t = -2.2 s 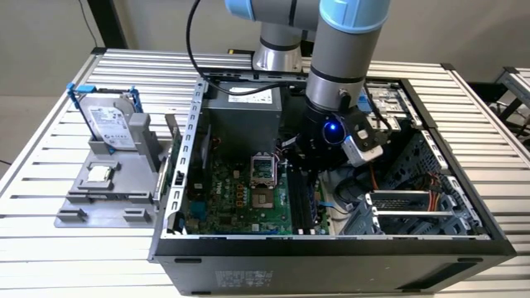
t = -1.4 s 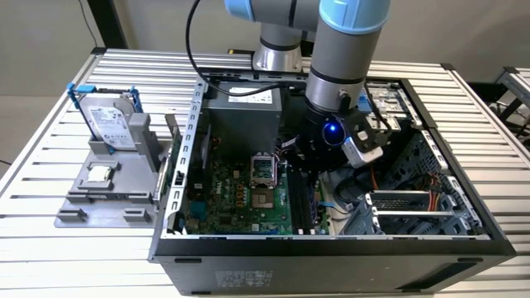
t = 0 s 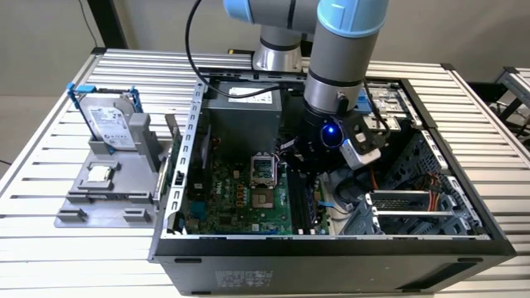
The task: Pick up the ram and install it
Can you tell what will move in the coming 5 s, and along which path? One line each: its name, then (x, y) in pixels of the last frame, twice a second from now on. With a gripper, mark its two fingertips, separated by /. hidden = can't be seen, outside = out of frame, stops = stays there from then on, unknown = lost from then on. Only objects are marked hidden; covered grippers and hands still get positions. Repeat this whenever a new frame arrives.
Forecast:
gripper: (308, 185)/(308, 185) (308, 185)/(308, 185) (307, 185)/(307, 185) (307, 186)/(307, 186) (318, 184)/(297, 184) (331, 180)/(286, 179) (334, 174)/(288, 172) (310, 178)/(310, 178) stops

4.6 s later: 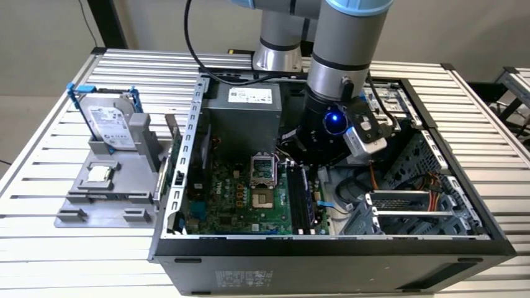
gripper: (310, 178)/(310, 178) (310, 178)/(310, 178) (307, 173)/(307, 173) (305, 167)/(305, 167) (307, 167)/(307, 167) (311, 169)/(311, 169) (313, 177)/(313, 177) (314, 180)/(314, 180) (315, 176)/(315, 176) stops

